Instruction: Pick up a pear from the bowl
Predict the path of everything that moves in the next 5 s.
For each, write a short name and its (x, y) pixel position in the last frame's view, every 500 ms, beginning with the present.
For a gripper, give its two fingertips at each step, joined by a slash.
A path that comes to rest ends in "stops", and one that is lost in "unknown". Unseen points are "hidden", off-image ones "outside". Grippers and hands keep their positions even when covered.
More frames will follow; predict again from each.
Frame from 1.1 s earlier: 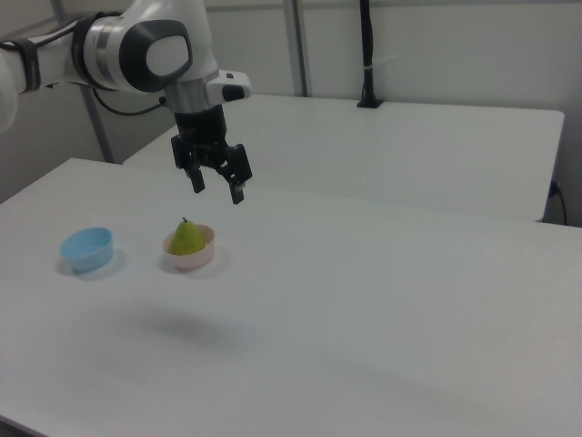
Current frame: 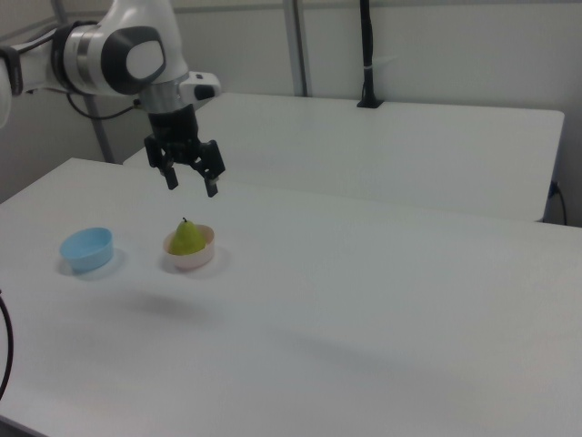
green pear: (187, 240) (185, 241) (183, 241) (181, 240) (187, 236) (203, 229) (218, 221) (228, 247) (235, 284) (238, 298) (240, 308)
gripper: (212, 195)/(176, 188) (199, 223)/(165, 219) (198, 244)/(166, 240) (197, 244)/(168, 242) (198, 243)/(173, 240) (205, 214)/(179, 211) (234, 216)/(203, 214) (250, 264)/(215, 260) (254, 299)/(219, 295) (259, 300)/(224, 298) (271, 290)/(230, 286)

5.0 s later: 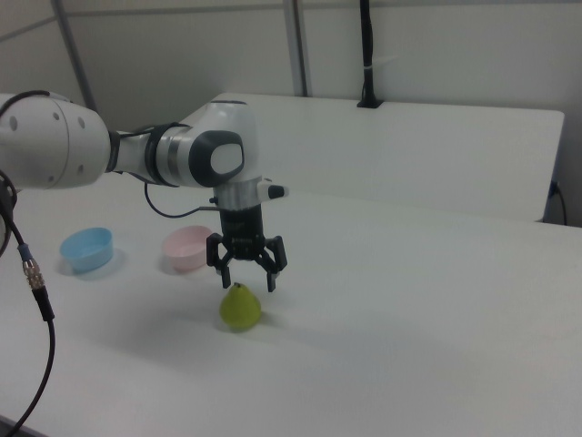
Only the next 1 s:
gripper: (271, 291)/(230, 288) (263, 229)/(223, 226) (229, 191)/(189, 187)

